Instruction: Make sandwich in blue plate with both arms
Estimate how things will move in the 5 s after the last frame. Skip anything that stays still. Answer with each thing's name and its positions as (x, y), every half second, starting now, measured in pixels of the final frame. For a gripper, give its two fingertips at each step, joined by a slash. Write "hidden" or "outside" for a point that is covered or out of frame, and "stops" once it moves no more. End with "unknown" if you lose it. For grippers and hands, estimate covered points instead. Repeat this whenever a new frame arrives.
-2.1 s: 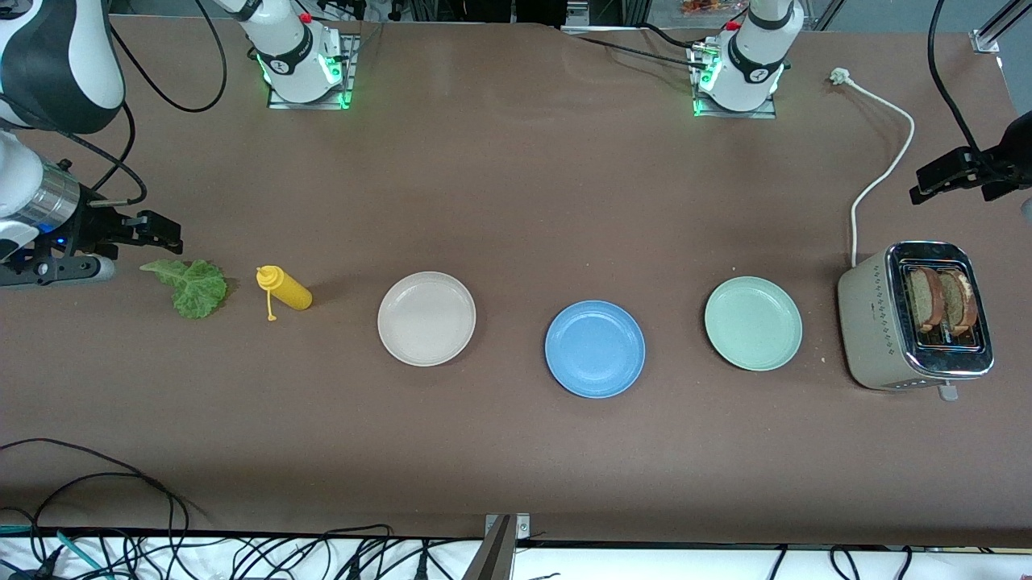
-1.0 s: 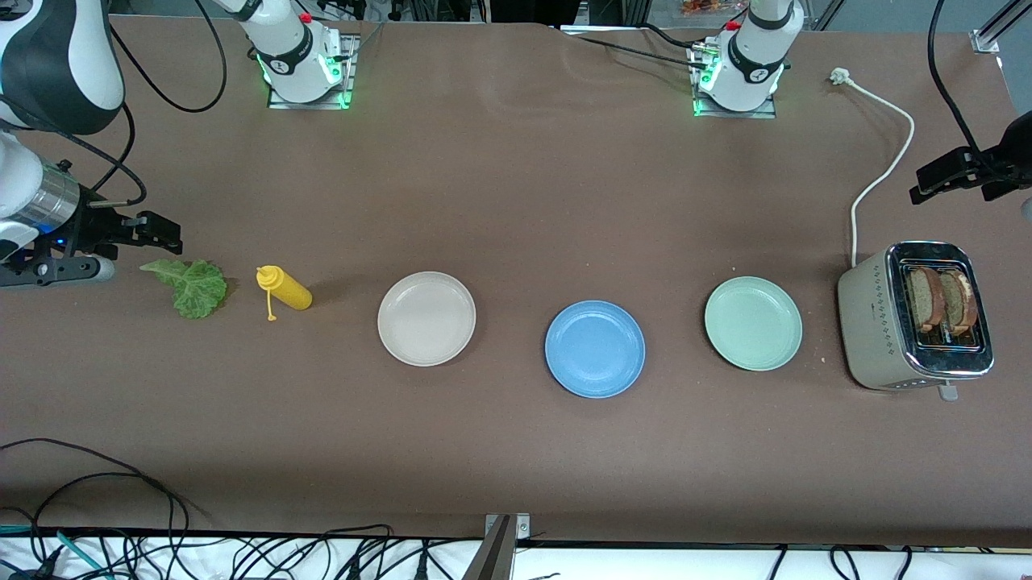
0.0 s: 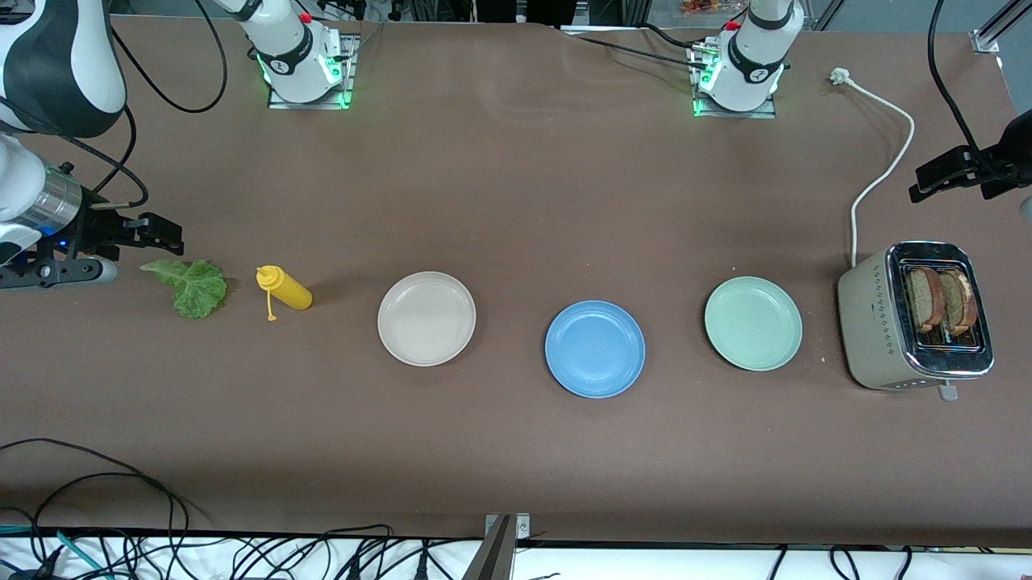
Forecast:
robot's left gripper: (914, 195)/(981, 192) (914, 195)/(981, 192) (914, 195)/(981, 192) (914, 195)/(981, 192) (914, 195)/(981, 192) (914, 195)/(981, 192) (914, 195)/(981, 191) (924, 207)/(992, 200) (950, 247)/(1012, 241) (920, 274)/(976, 271) (910, 291)/(963, 287)

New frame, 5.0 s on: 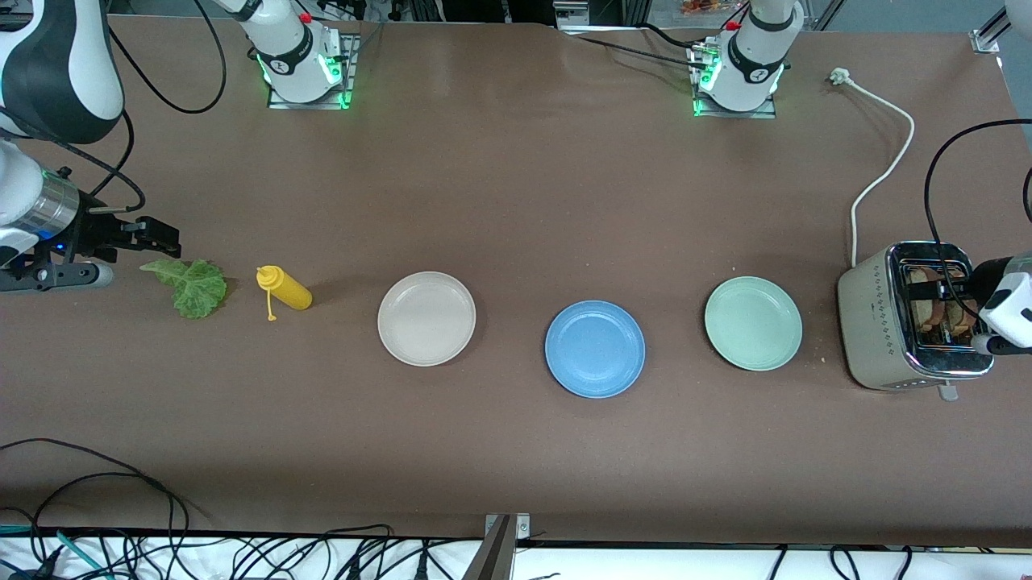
slice of toast: (924, 300) (923, 298) (921, 297) (931, 277) (945, 249) (932, 243) (888, 246) (818, 262) (718, 289) (644, 307) (614, 320)
robot's left gripper: (909, 292)/(962, 289) (914, 295)/(939, 294) (926, 293)/(931, 292) (950, 272)/(954, 271) (966, 230)/(970, 230) (951, 222)/(955, 222) (910, 227)/(914, 226) (836, 247)/(839, 247) (725, 276)/(728, 276) (633, 303)/(635, 303) (588, 317)/(590, 316)
robot's right gripper: (116, 257)/(175, 253) (116, 257)/(175, 253) (117, 257)/(175, 253) (117, 257)/(176, 253) (117, 257)/(176, 253) (117, 257)/(175, 253) (92, 260)/(150, 257) (75, 268)/(128, 263) (108, 279)/(156, 269) (132, 290)/(172, 268) (152, 289)/(187, 262)

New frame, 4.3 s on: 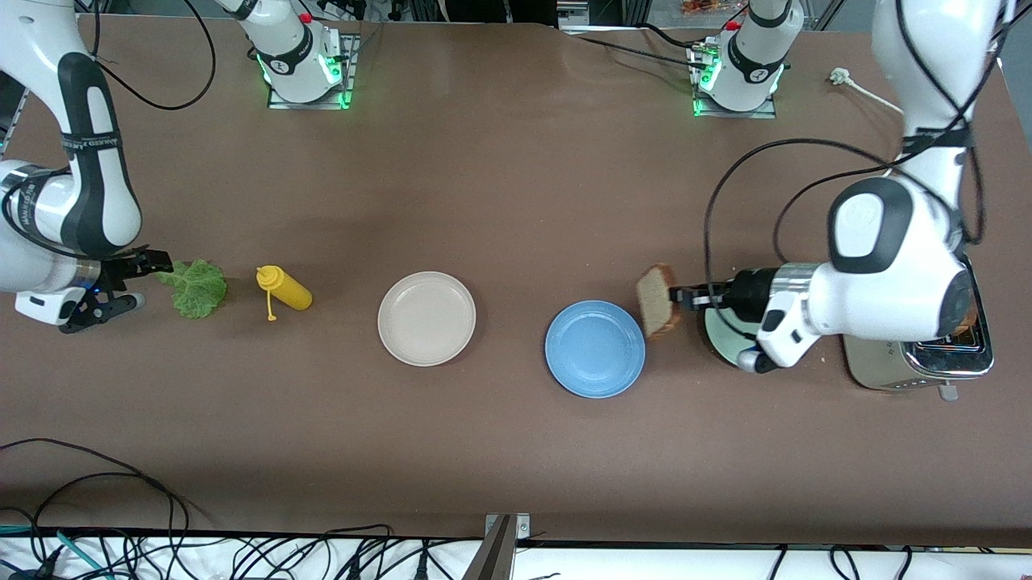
green lettuce leaf: (192, 285) (194, 286) (196, 286) (198, 287) (202, 288) (194, 291) (175, 296) (166, 299) (188, 298) (232, 294) (277, 289)
slice of toast: (656, 301) (626, 314) (596, 327) (576, 337) (575, 341) (580, 345) (589, 354) (593, 362) stops
robot's left gripper: (671, 292)/(673, 292) (596, 311)/(599, 310) (585, 319)/(587, 318) (583, 329)/(585, 329) (579, 330)/(581, 330) (591, 338)/(593, 338) (618, 351)/(620, 351) (625, 354)/(627, 354) (621, 353)/(623, 353) (621, 355)/(638, 354) (660, 361)/(689, 359)
robot's right gripper: (124, 284)/(167, 267) (147, 293)/(182, 267) (157, 287)/(190, 261) (164, 288)/(192, 264) (177, 279)/(183, 274) (171, 281)/(175, 278) (146, 288)/(149, 285) (136, 286)/(139, 284) (146, 289)/(149, 287) (181, 286)/(184, 283) (239, 280)/(243, 277)

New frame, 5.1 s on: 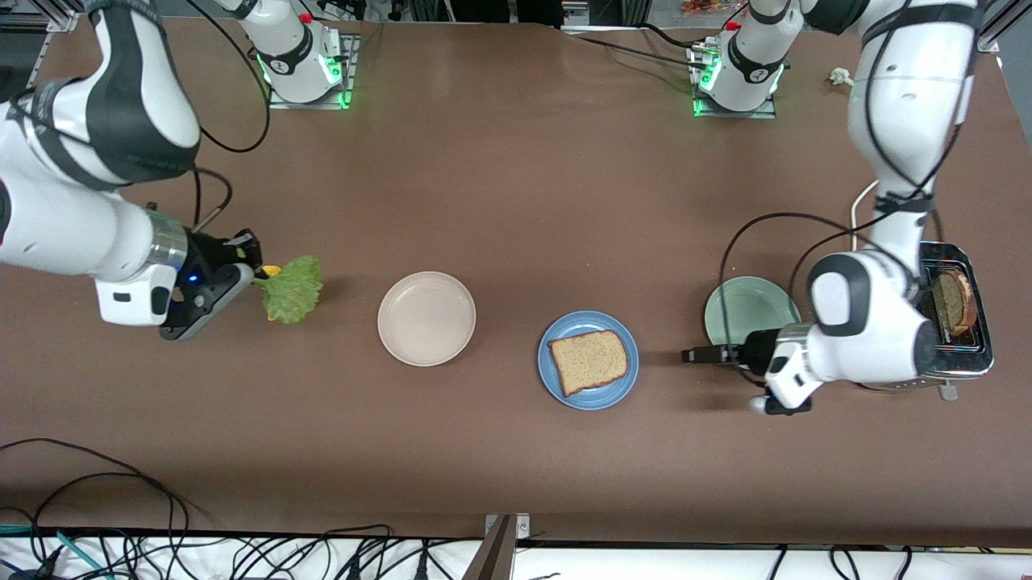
green lettuce leaf: (289, 288) (399, 288) (505, 290) (580, 300) (593, 318) (591, 338) (603, 330) (595, 346) (590, 362) stops
robot's left gripper: (684, 355)/(716, 356) (782, 318)/(824, 323) (874, 251)/(928, 257) (905, 211)/(969, 217) (899, 206)/(963, 212) (895, 208)/(960, 214) (894, 175)/(961, 182) (891, 162)/(960, 169) (898, 162)/(966, 168) (910, 167)/(977, 170) (919, 167)/(986, 169)
robot's right gripper: (259, 279)/(262, 276) (371, 279)/(375, 276) (475, 294)/(478, 291) (557, 310)/(559, 307) (567, 332)/(569, 329) (562, 352)/(564, 349) (580, 340)/(581, 337) (571, 350)/(579, 337) (562, 360)/(583, 325) (542, 370)/(567, 334) (477, 351)/(507, 313)

